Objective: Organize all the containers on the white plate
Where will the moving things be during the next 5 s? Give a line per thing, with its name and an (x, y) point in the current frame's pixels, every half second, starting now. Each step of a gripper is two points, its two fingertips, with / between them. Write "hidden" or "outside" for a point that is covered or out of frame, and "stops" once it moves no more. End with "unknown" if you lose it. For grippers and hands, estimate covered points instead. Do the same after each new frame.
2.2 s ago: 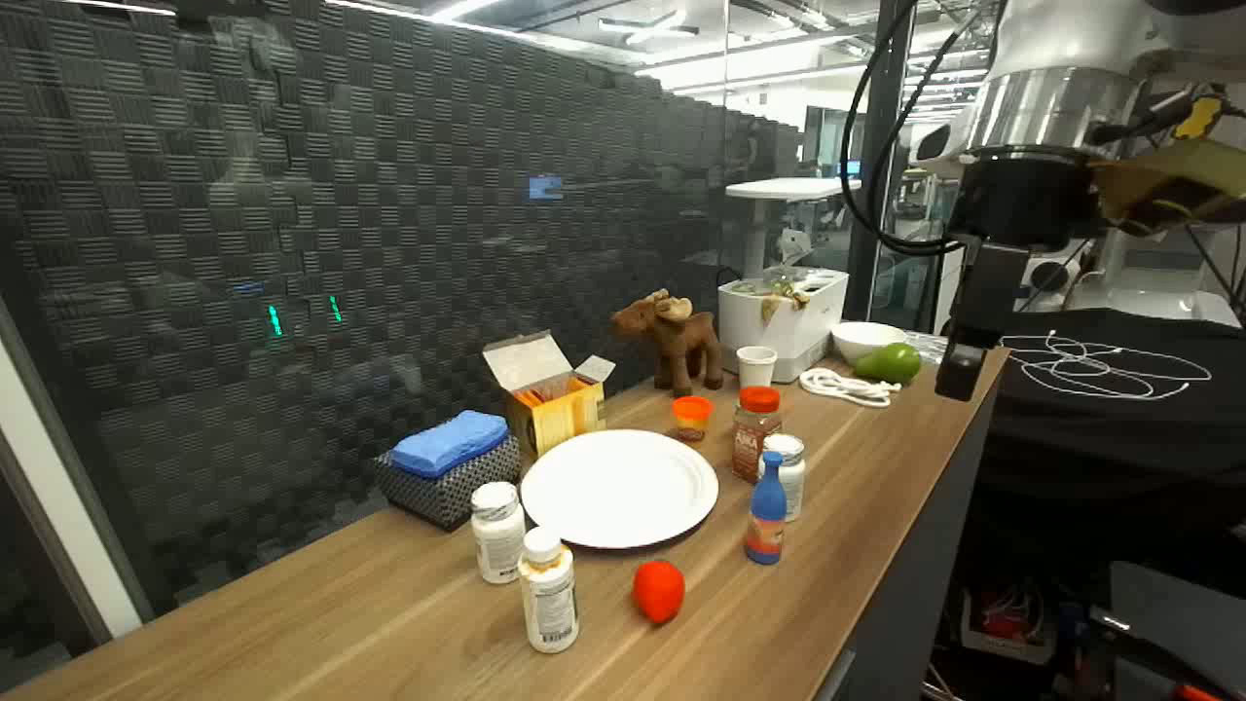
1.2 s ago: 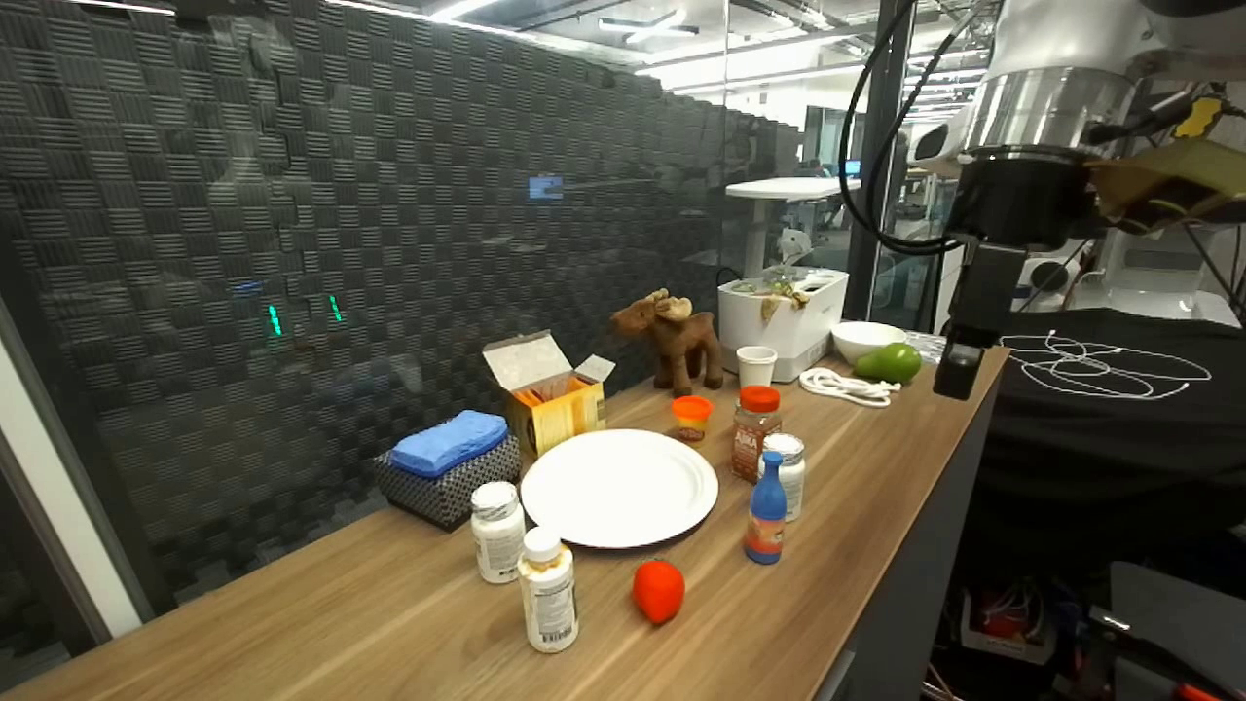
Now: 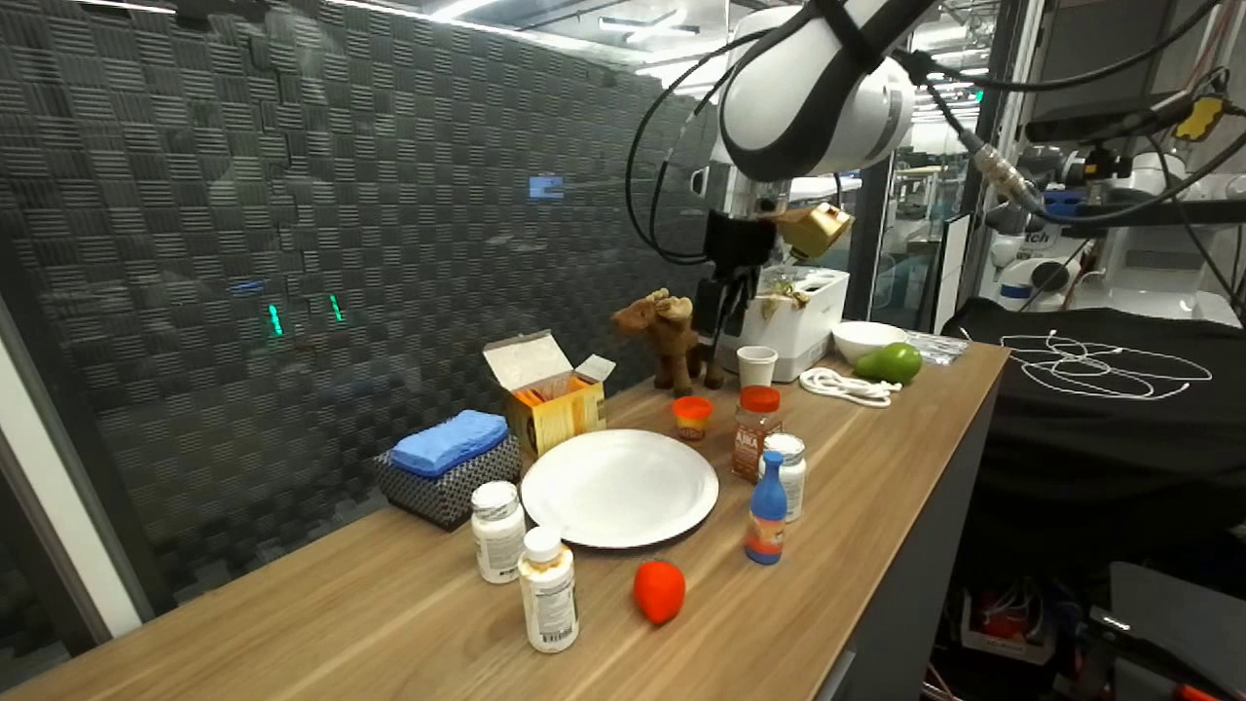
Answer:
orange-lidded play dough tub: (691, 417) (691, 417) (691, 417) (693, 417) (695, 413) (692, 392) (644, 403) (615, 440) (599, 447) stops
gripper: (732, 338)/(708, 363) (715, 356)/(690, 382) (702, 381)/(678, 408) (712, 399)/(691, 428) (705, 411)/(690, 433) (696, 388)/(688, 408) (645, 397)/(636, 420) (622, 436)/(611, 459) (604, 439)/(592, 461) (603, 440)/(586, 467) (606, 396)/(580, 431)

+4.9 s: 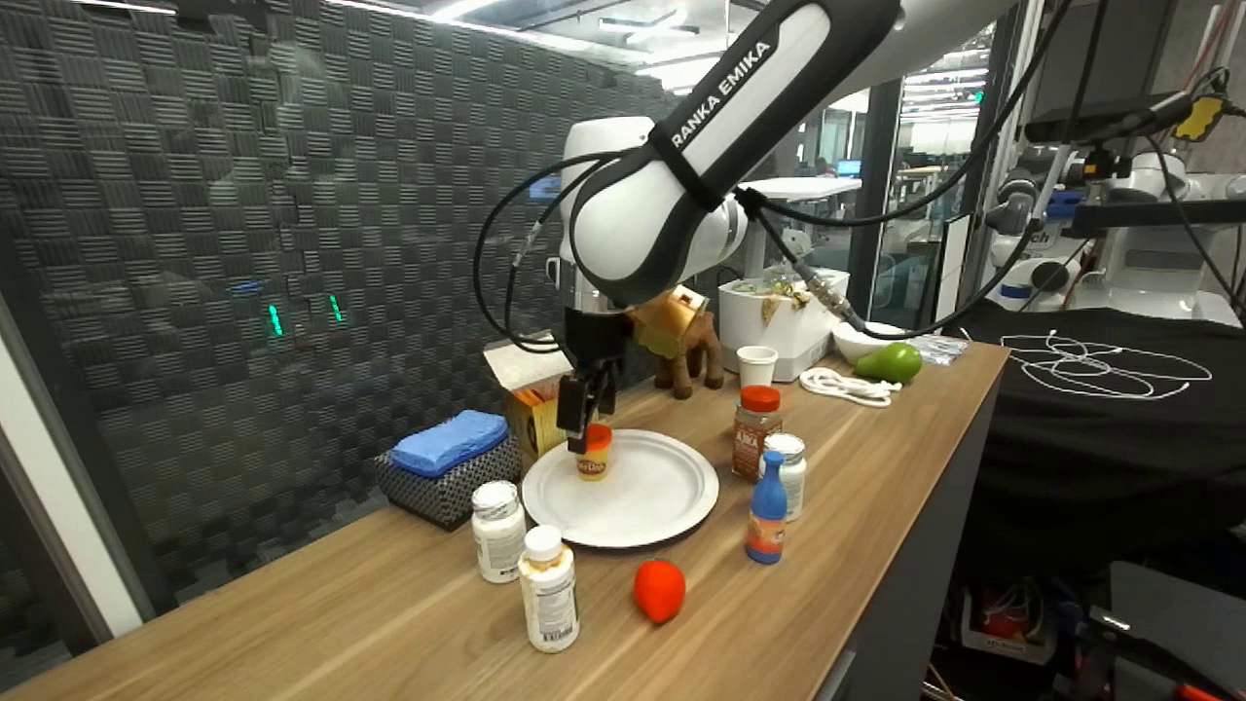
green play dough tub: hidden hidden hidden hidden hidden hidden hidden hidden hidden (695, 399) (658, 418)
gripper: (606, 415)/(580, 452) (646, 330)/(616, 359) (728, 348)/(692, 374) (769, 378)/(726, 404) (771, 387)/(725, 412) (774, 397)/(727, 421) (774, 392)/(727, 414) (766, 406)/(735, 418) (753, 394)/(727, 404) (692, 374)/(667, 390) (664, 404)/(641, 423)

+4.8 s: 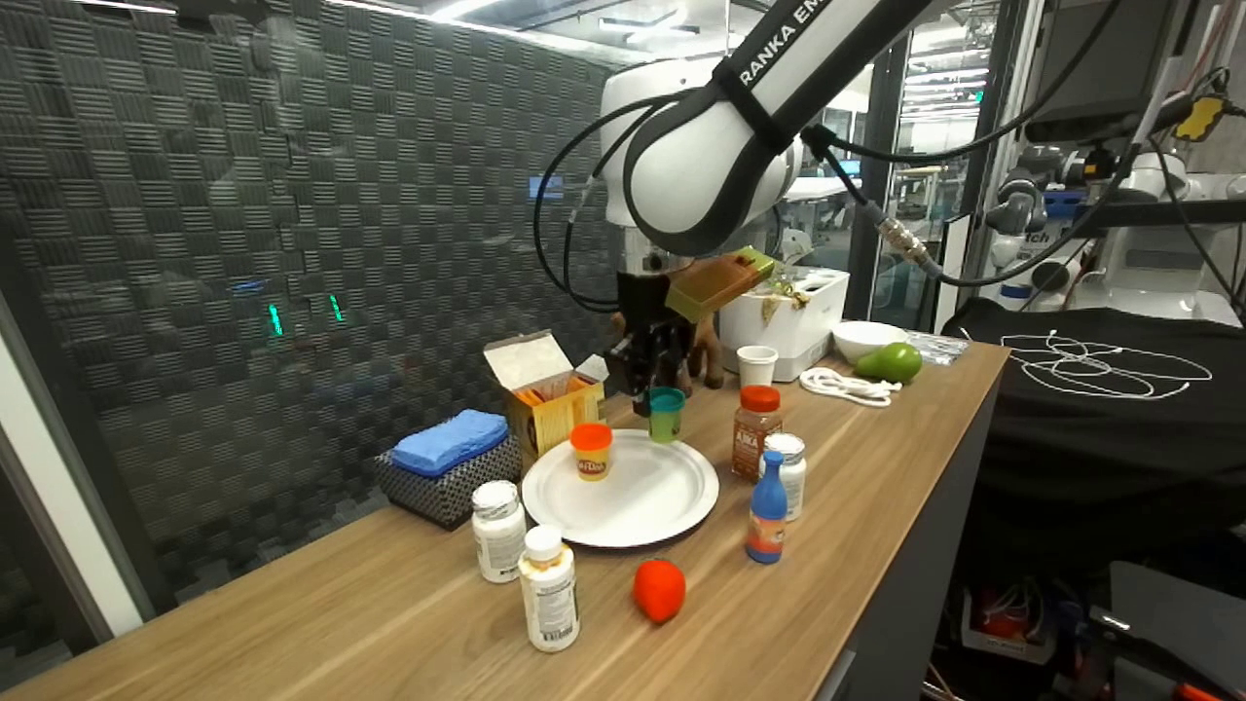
green play dough tub: (664, 415) (649, 422) (632, 430) (629, 438) stops
gripper: (669, 397)/(645, 415) (653, 403)/(632, 423) (631, 411)/(614, 432) (627, 421)/(614, 442) (627, 418)/(617, 440) (632, 404)/(615, 441) (629, 388)/(610, 425) (675, 340)/(641, 370) (759, 361)/(712, 390) (801, 389)/(748, 418) (806, 381)/(750, 406)

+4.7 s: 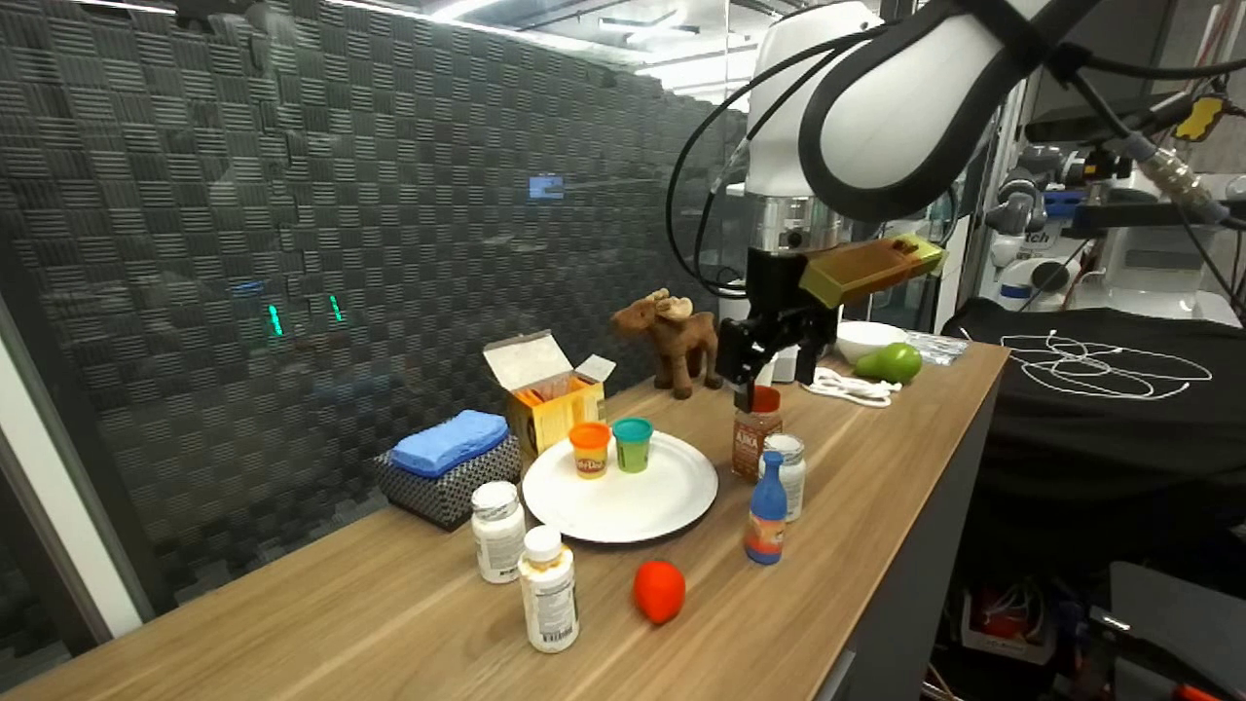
red-lidded spice jar: (757, 434) (757, 431) (756, 427) (756, 424) (761, 423) (761, 423) (761, 423) (747, 396) (685, 347) (684, 387) (682, 424)
gripper: (802, 383)/(747, 409) (805, 392)/(758, 411) (781, 410)/(767, 415) (780, 405)/(758, 413) (793, 394)/(740, 415) (784, 382)/(728, 403) (780, 392)/(749, 404) (765, 367)/(737, 380) (703, 308)/(675, 324) (702, 355)/(678, 372) (699, 387)/(678, 403)

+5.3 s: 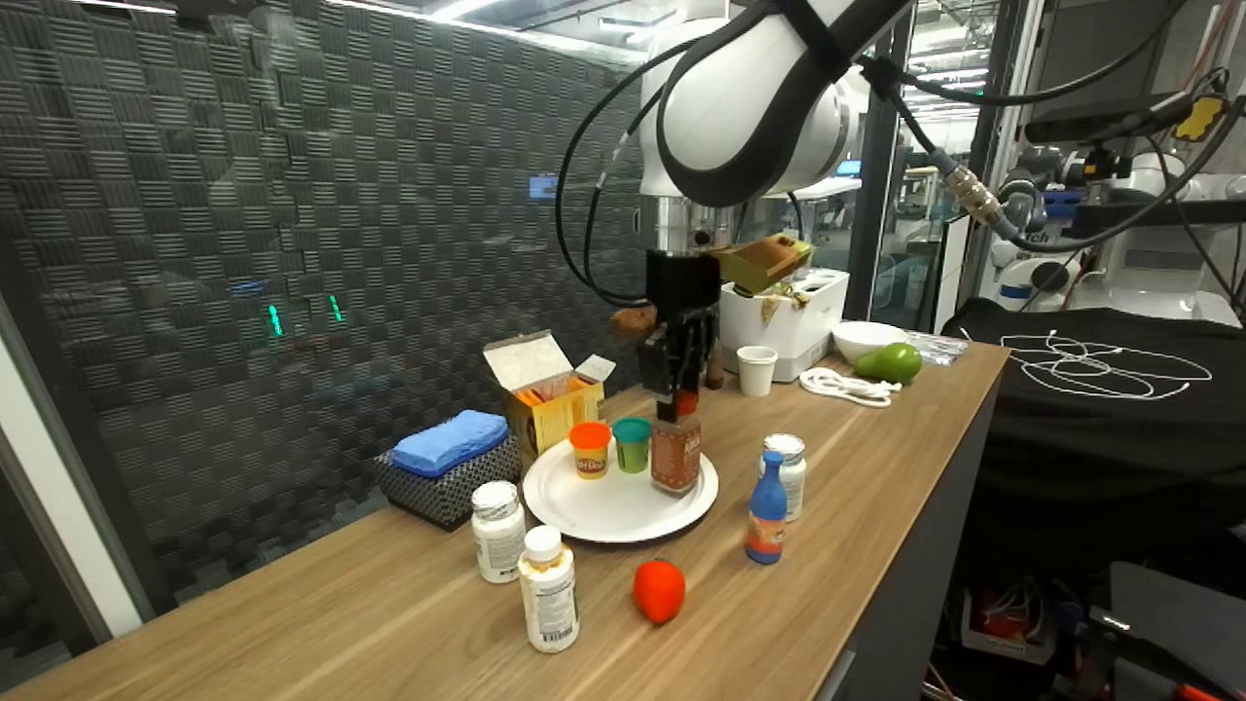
white pill bottle: (781, 477) (781, 477) (781, 477) (781, 477) (781, 477) (781, 477) (781, 477) (781, 477) (781, 477) (778, 470) (769, 443)
gripper: (689, 404)/(670, 421) (677, 408)/(661, 426) (678, 398)/(664, 421) (674, 375)/(649, 413) (712, 326)/(675, 358) (785, 373)/(742, 404) (805, 415)/(762, 448) (815, 430)/(770, 463) (816, 451)/(787, 472) (807, 450)/(787, 464) (799, 427)/(779, 441)

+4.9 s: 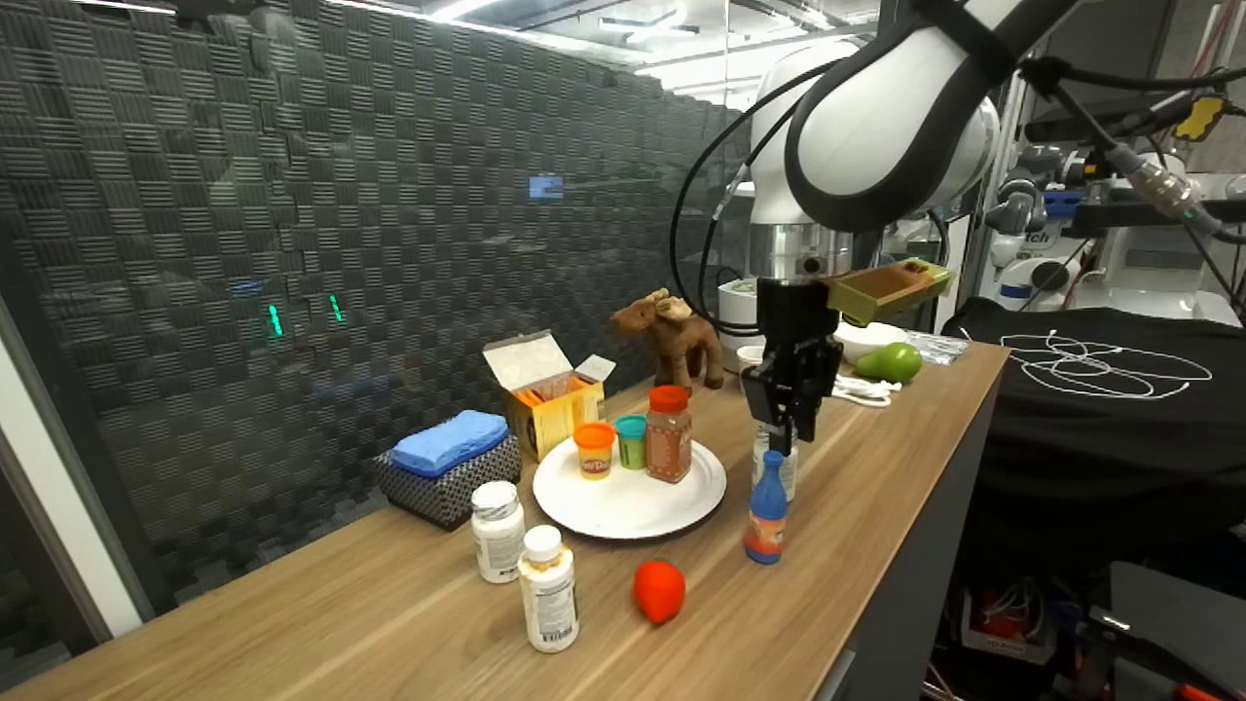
white pill bottle: (775, 460) (751, 397) (711, 386) (680, 440) (642, 444) (618, 448) (601, 453) (588, 458) stops
gripper: (804, 441)/(783, 454) (780, 371)/(762, 387) (738, 357)/(722, 375) (706, 414)/(694, 431) (664, 417)/(653, 434) (639, 425)/(627, 441) (616, 435)/(604, 451) (608, 432)/(595, 450) (599, 407)/(571, 443) (562, 395)/(528, 434) (534, 420)/(496, 466)

